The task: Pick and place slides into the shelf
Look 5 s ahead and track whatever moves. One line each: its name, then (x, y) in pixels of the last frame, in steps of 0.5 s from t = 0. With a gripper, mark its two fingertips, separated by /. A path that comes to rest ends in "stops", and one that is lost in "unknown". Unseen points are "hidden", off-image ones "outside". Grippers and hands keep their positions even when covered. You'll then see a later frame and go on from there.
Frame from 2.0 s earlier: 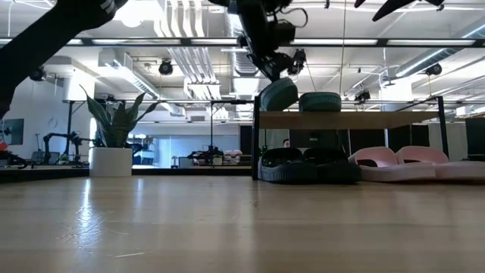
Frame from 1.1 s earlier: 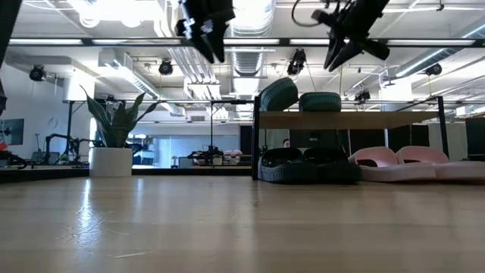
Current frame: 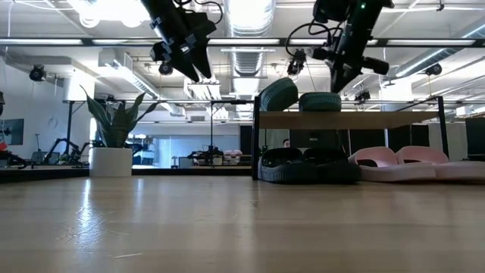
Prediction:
green slide sandal: (320, 102) (325, 102) (334, 102) (334, 102) (334, 102) (331, 102) (328, 102) stops
robot's left gripper: (199, 79)/(209, 76) (199, 79)/(210, 76) (200, 83)/(210, 80) (201, 82)/(212, 79) (201, 82)/(211, 79) (201, 82)/(211, 79) (204, 88)/(214, 84) (205, 111)/(212, 111) (200, 122)/(205, 124) (198, 126)/(203, 128) (243, 113)/(246, 107)
robot's right gripper: (335, 96)/(335, 96) (330, 108)/(331, 108) (335, 90)/(335, 91) (359, 97)/(359, 97) (350, 116)/(351, 116) (372, 99)/(372, 99) (380, 74)/(381, 74) (368, 122)/(369, 123) (338, 169)/(339, 169) (298, 157)/(299, 158) (347, 112)/(348, 112)

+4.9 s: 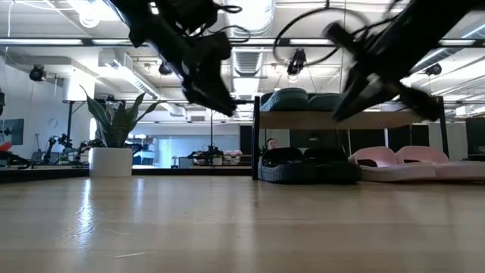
black slide sandal: (332, 166) (332, 166) (332, 166) (332, 166) (332, 166) (332, 166) (326, 166) stops
pink slide sandal: (390, 165) (390, 165) (390, 165) (390, 165) (390, 165) (390, 165) (379, 165) (373, 165) stops
pink slide sandal: (440, 165) (440, 165) (440, 165) (440, 165) (440, 165) (440, 165) (440, 165) (440, 165) (436, 165) (426, 165) (416, 165)
robot's left gripper: (231, 114)/(234, 108) (279, 155)/(284, 151) (307, 158)/(307, 158) (287, 158)/(287, 158) (289, 139)/(289, 139) (236, 120)/(236, 120) (221, 115)/(221, 115) (218, 123)/(218, 123) stops
robot's right gripper: (328, 125)/(329, 126) (402, 99)/(402, 99) (417, 91)/(417, 91) (422, 93)/(422, 93) (427, 115)/(427, 115) (362, 165)/(362, 165) (338, 169)/(338, 169) (314, 149)/(314, 149) (443, 145)/(443, 145) (475, 175)/(475, 175) (435, 168)/(435, 168)

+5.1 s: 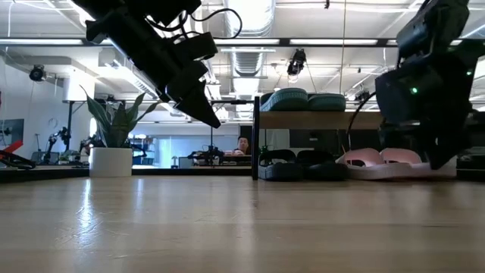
pink slide sandal: (371, 165) (371, 165) (366, 165) (362, 165) stops
robot's left gripper: (220, 124)/(220, 124) (220, 123)/(220, 123) (218, 126)/(218, 126) (223, 122)/(224, 122) outside outside outside (127, 9)/(127, 9) (114, 27)/(114, 26) (117, 40)/(116, 40) (119, 48)/(119, 48)
robot's right gripper: (434, 167)/(434, 167) (409, 168)/(409, 168) (383, 170)/(383, 170) (363, 145)/(363, 145) outside outside outside outside outside (407, 17)/(407, 17) (406, 30)/(406, 30)

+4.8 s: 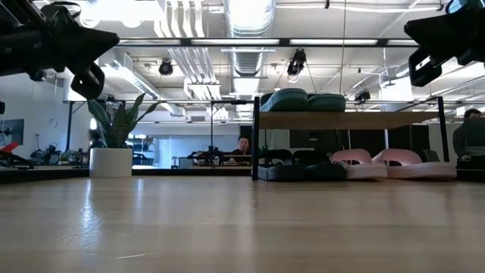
robot's left gripper: (118, 45)/(118, 45) (121, 53)/(120, 53) (121, 56)/(121, 56) (122, 57)/(121, 57) (122, 58)/(122, 57) (122, 57)/(121, 57) (122, 80)/(122, 80) (124, 76)/(123, 75) stops
robot's right gripper: (405, 30)/(405, 30) (406, 30)/(406, 30) (379, 50)/(379, 50) outside (402, 51)/(402, 51) (395, 57)/(395, 57) stops

